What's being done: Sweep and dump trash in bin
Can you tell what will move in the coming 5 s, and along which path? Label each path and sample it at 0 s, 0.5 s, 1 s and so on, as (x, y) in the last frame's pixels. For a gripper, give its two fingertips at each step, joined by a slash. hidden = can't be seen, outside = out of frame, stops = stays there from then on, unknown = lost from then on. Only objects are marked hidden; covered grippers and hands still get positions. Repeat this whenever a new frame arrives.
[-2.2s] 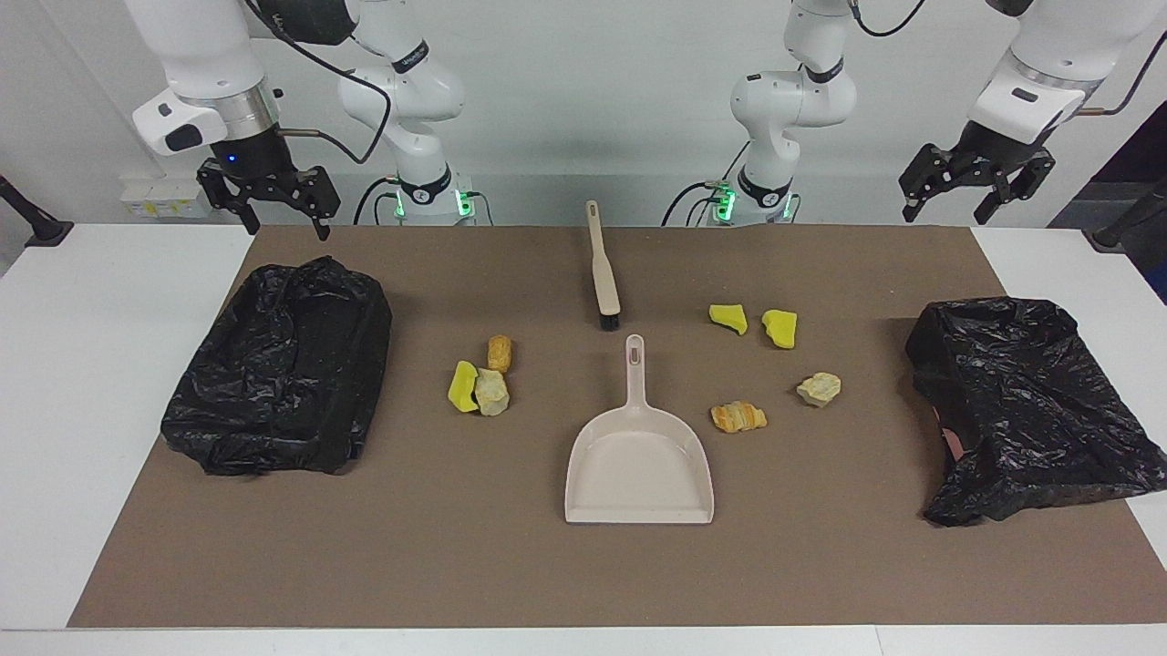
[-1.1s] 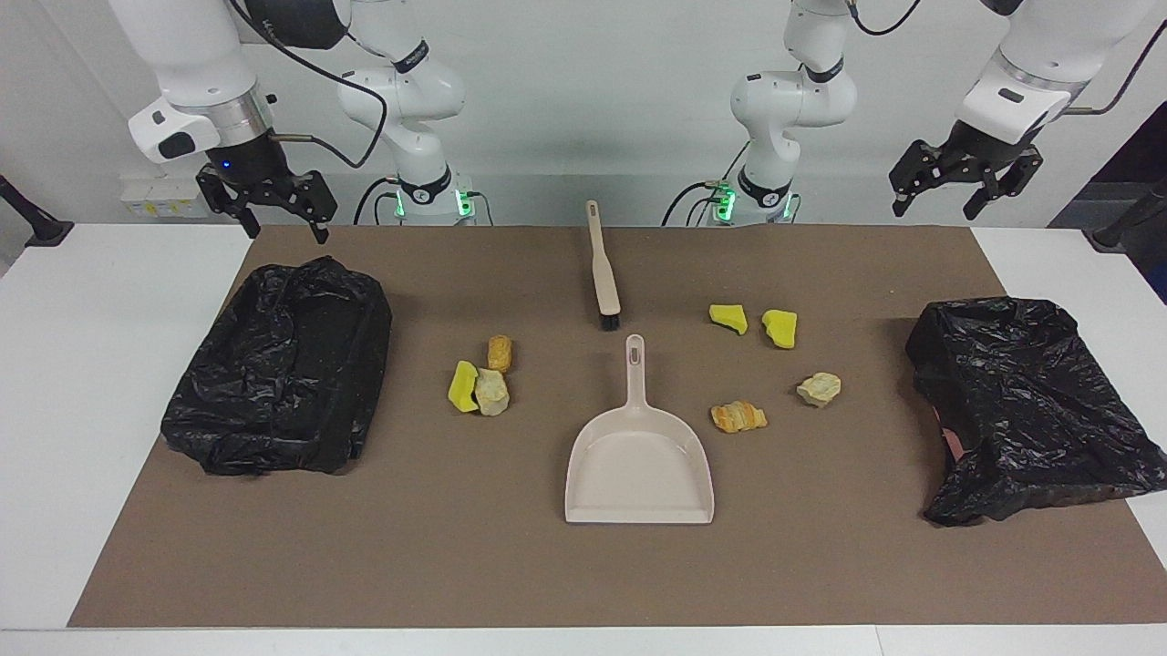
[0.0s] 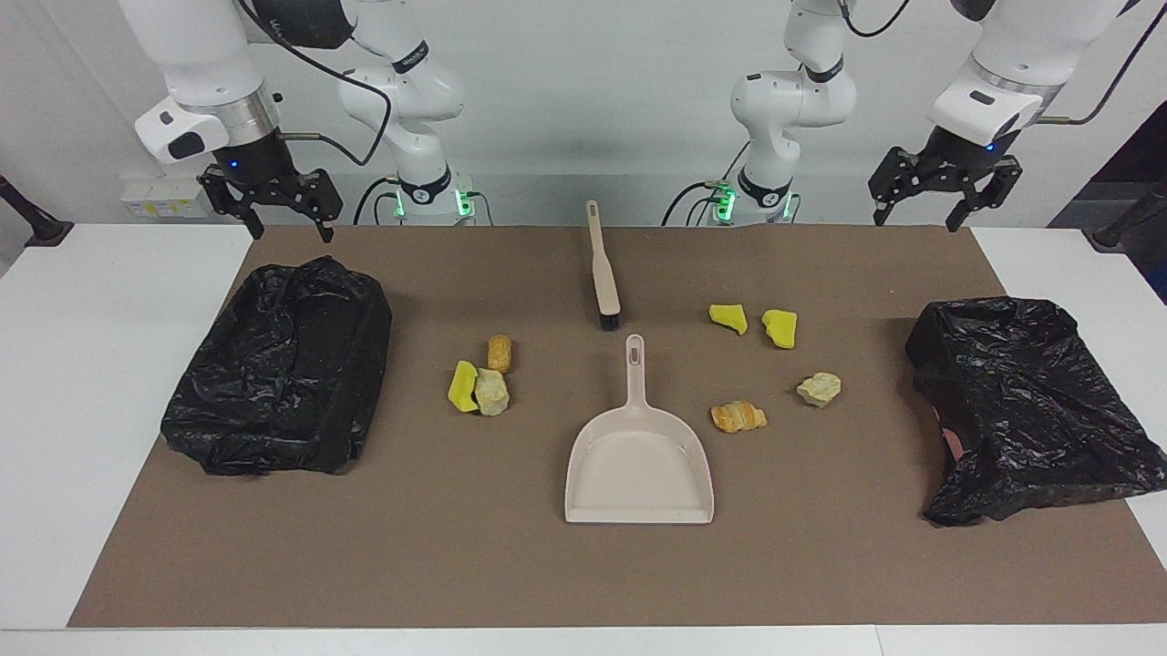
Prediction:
beige hand brush: (604, 270) (604, 270) (604, 270) (604, 270) (604, 270) (604, 270) (621, 276) (681, 297) (773, 332) (847, 354) (853, 361)
robot's left gripper: (883, 221)/(951, 225) (787, 262)/(851, 269) (676, 266)/(732, 271) (600, 253)/(646, 253) (575, 233)/(613, 235) (584, 237)/(603, 237) (609, 239)/(621, 238) (666, 248)/(679, 249) (765, 289)/(779, 289) (841, 300)/(855, 299) (836, 310)/(849, 310)

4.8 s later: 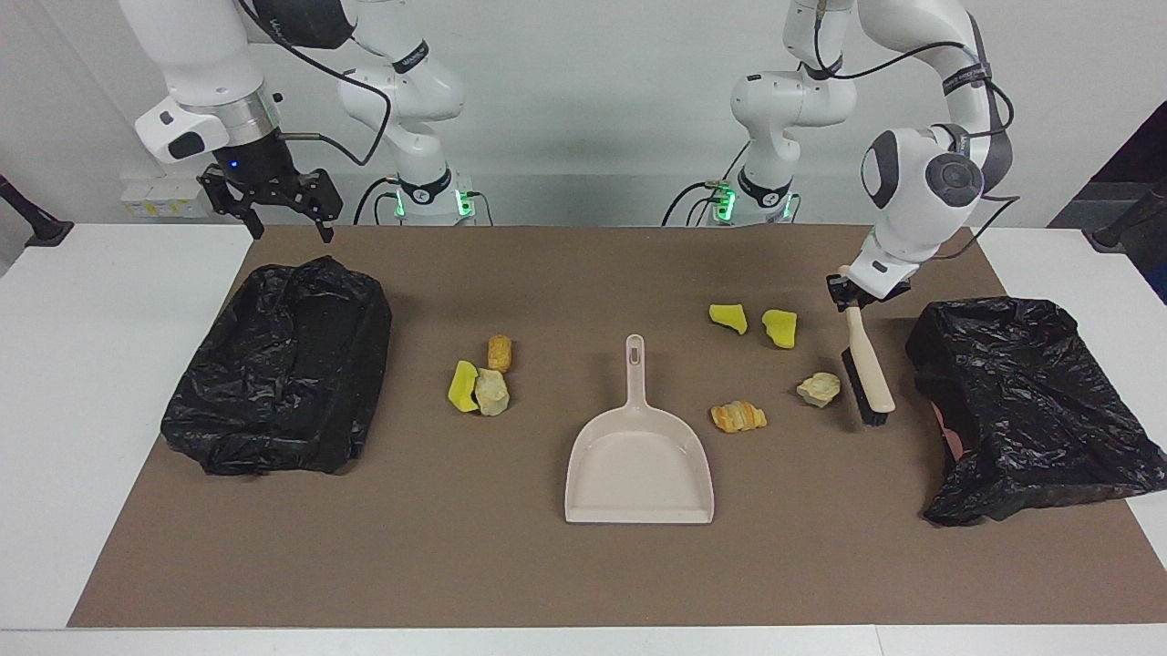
beige hand brush: (864, 361) (832, 360) (795, 354) (822, 322) (825, 286) (797, 286) (773, 308) (765, 302) (746, 279) (732, 287) (753, 336)
beige dustpan: (638, 454) (638, 454) (638, 454) (638, 454) (638, 454) (637, 454) (640, 444) (641, 412) (616, 357) (614, 340) (627, 345)
yellow sponge wedge: (728, 317) (728, 317) (728, 317) (728, 317) (728, 317) (728, 317) (728, 317) (728, 317) (728, 317) (733, 328) (754, 374)
yellow sponge chunk: (780, 328) (780, 328) (780, 328) (780, 328) (780, 328) (775, 333) (762, 353) (751, 377) (751, 377) (754, 381) (767, 399)
pale cream lump: (819, 388) (804, 390) (770, 394) (779, 395) (777, 395) (777, 395) (776, 398) (775, 403) (775, 403) (776, 408) (780, 433)
robot's left gripper: (842, 309)/(856, 308) (812, 311)/(826, 311) (777, 308)/(791, 308) (795, 265)/(808, 262) (783, 241)/(793, 233) (739, 262)/(745, 253) (720, 300)/(726, 292) (720, 277)/(727, 267) (701, 261)/(707, 251) (675, 272)/(678, 262) (702, 318)/(706, 308)
robot's right gripper: (261, 235)/(326, 238) (265, 233)/(330, 236) (389, 253)/(451, 255) (550, 309)/(605, 313) (601, 381)/(653, 385) (617, 374)/(662, 375) (622, 382)/(639, 383) (604, 338)/(621, 333) (548, 311)/(556, 299) (545, 314)/(550, 301) (560, 317)/(567, 305)

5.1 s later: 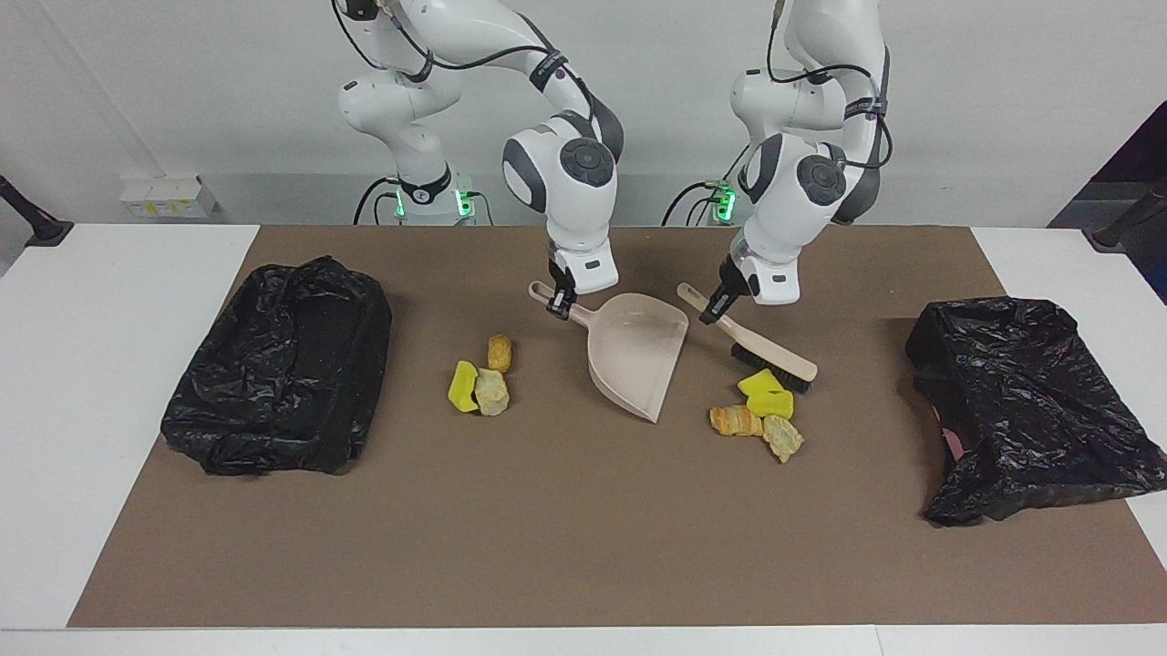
beige hand brush: (757, 346) (779, 352) (808, 363) (784, 365) (737, 341) (695, 307) (749, 351) (824, 412) (814, 440) (740, 422) (685, 379)
yellow sponge wedge: (759, 383) (765, 390) (780, 391) (755, 388) (706, 365) (657, 333) stops
yellow sponge chunk: (770, 403) (772, 413) (773, 413) (747, 411) (698, 386) (647, 351) (639, 346) (640, 348) (636, 352) (634, 349) (627, 341)
orange striped pastry piece: (735, 421) (728, 430) (728, 430) (718, 430) (700, 431) (688, 432) (686, 432) (686, 432) (686, 432) (671, 421) (625, 388)
pale cream lump: (780, 437) (781, 445) (780, 448) (778, 445) (777, 440) (777, 441) (777, 441) (777, 441) (766, 436) (714, 407) (658, 366)
robot's left gripper: (705, 322)/(711, 313) (743, 313)/(754, 308) (789, 315)/(802, 314) (781, 315)/(794, 317) (729, 296)/(742, 299) (693, 251)/(705, 255) (729, 289)/(742, 293) (829, 355)/(844, 358) (826, 387)/(841, 392) (759, 379)/(772, 385) (702, 328)/(713, 336)

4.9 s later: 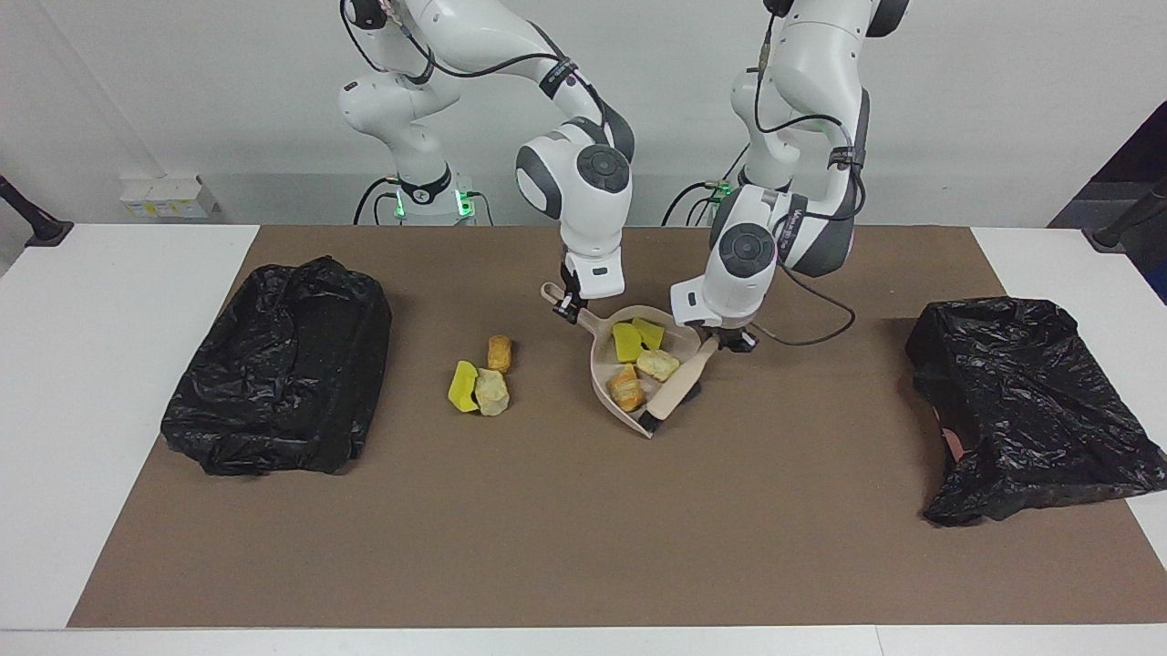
beige hand brush: (682, 381) (695, 372) (724, 345) (710, 283) (645, 259) (630, 255) stops
beige dustpan: (636, 359) (636, 359) (636, 363) (556, 352) (413, 314) (270, 294) (265, 288) (250, 279) (242, 269) (336, 270) (470, 314)
yellow sponge wedge: (649, 333) (649, 335) (649, 339) (574, 323) (441, 285) (303, 270) (315, 279) (338, 293) stops
yellow sponge chunk: (627, 341) (625, 343) (624, 346) (545, 330) (408, 294) (270, 276) (284, 282) (309, 284) (310, 301) hidden (299, 301)
orange striped pastry piece: (625, 388) (625, 388) (625, 392) (541, 383) (406, 352) (266, 332) (321, 356) stops
pale cream lump: (658, 364) (656, 372) (656, 374) (576, 365) (441, 327) (306, 310) (281, 329) (332, 325) (336, 317) hidden (336, 317)
robot's left gripper: (711, 340)/(722, 348) (701, 322)/(714, 326) (717, 290)/(731, 291) (694, 233)/(708, 232) (630, 217)/(642, 217) (614, 217)/(626, 216) (606, 219)/(618, 218) (595, 227)/(637, 228) (679, 276)/(730, 280) (806, 267)/(867, 278) (885, 203)/(955, 212)
robot's right gripper: (571, 321)/(579, 310) (571, 321)/(580, 310) (569, 323)/(577, 311) (481, 304)/(492, 292) (324, 263)/(338, 250) (173, 243)/(187, 229) (173, 245)/(182, 230) (173, 236)/(179, 221) (158, 214)/(166, 199) (268, 199)/(281, 189) (431, 236)/(448, 230)

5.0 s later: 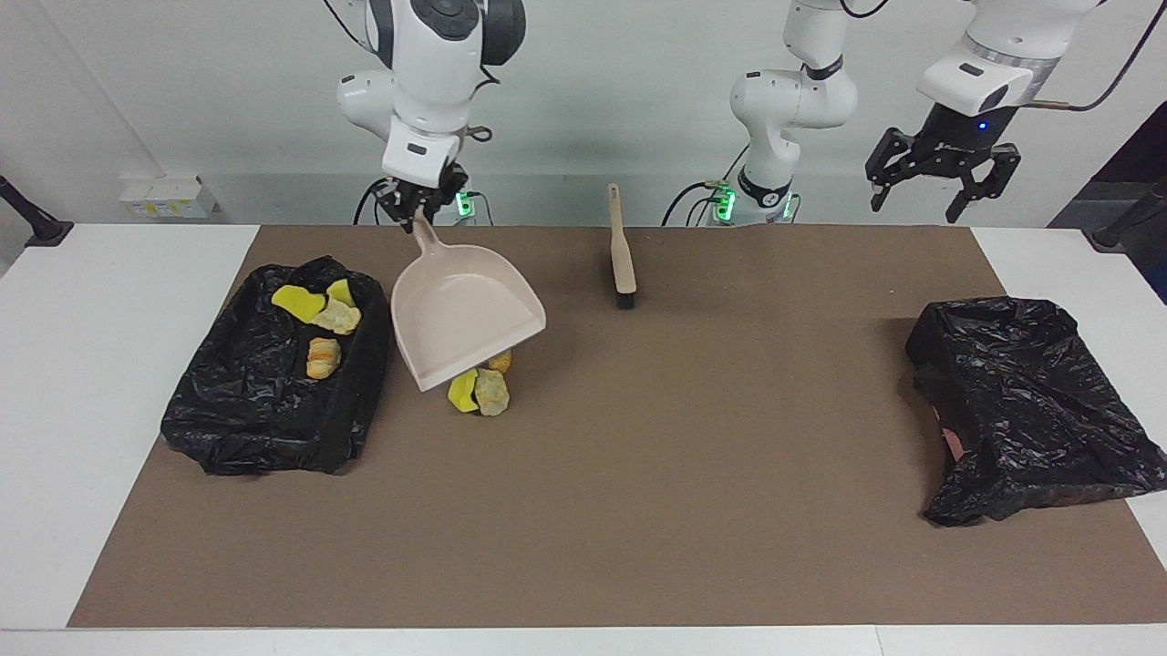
beige dustpan: (459, 308) (581, 375) (654, 413) stops
robot's left gripper: (882, 205)/(952, 215) (889, 205)/(959, 215) (898, 204)/(969, 213) (893, 203)/(964, 213) (893, 202)/(964, 211) (885, 205)/(956, 215) (781, 272)/(846, 283) (706, 305)/(763, 314) (638, 335)/(690, 339) (625, 334)/(668, 338) (631, 338)/(662, 341)
robot's right gripper: (413, 230)/(431, 225) (568, 298)/(585, 298) (639, 342)/(655, 342) (636, 348)/(652, 347) (619, 349)/(658, 348) (531, 353)/(586, 358) (497, 247)/(554, 253) (548, 187)/(597, 189) (589, 211)/(633, 209) (597, 225)/(639, 221) (596, 234)/(627, 230)

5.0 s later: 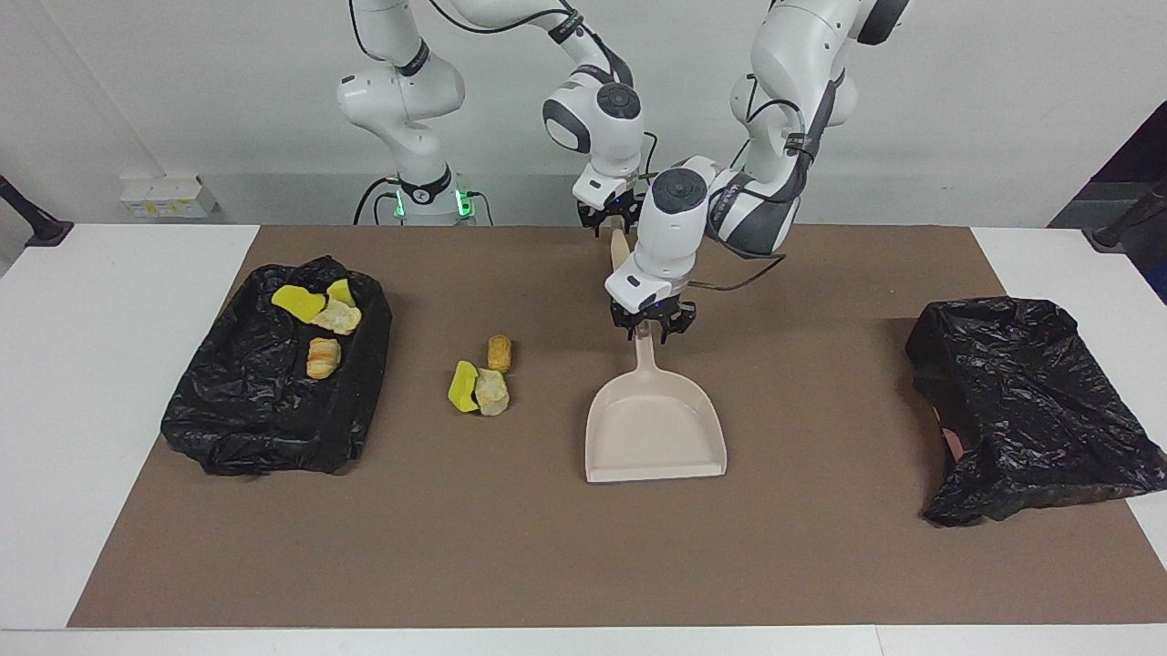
beige hand brush: (622, 251) (610, 250) (574, 255) (495, 283) (410, 340) (425, 356) (490, 348) (551, 329) (560, 303) (548, 273) (604, 259)
beige dustpan: (655, 417) (642, 420) (635, 416) (633, 396) (622, 374) (608, 366) (604, 361) (606, 361) (614, 366) (630, 370) (660, 366)
yellow sponge chunk: (463, 386) (463, 386) (463, 386) (463, 386) (463, 386) (468, 386) (509, 379) (581, 367) (604, 360) (608, 357) (637, 354)
pale cream lump: (490, 392) (490, 392) (490, 392) (490, 392) (490, 392) (494, 391) (533, 387) (598, 378) (619, 378) (626, 383) (657, 377)
orange-brown nugget: (500, 354) (500, 354) (500, 354) (500, 354) (500, 354) (501, 353) (520, 349) (586, 337) (624, 337) (641, 343) (671, 337)
robot's left gripper: (631, 338)/(662, 341) (636, 337)/(653, 339) (667, 334)/(683, 340) (700, 331)/(712, 343) (701, 331)/(708, 345) (685, 328)/(691, 341) (682, 326)/(688, 338) (684, 325)/(690, 338) (696, 338)/(701, 351) (712, 344)/(716, 358) (748, 341)/(754, 355)
robot's right gripper: (596, 234)/(626, 231) (605, 231)/(616, 230) (566, 225)/(578, 225) (487, 247)/(500, 247) (397, 302)/(412, 303) (414, 319)/(428, 319) (487, 314)/(500, 313) (569, 294)/(581, 291) (550, 270)/(563, 268) (539, 235)/(552, 235) (598, 226)/(610, 226)

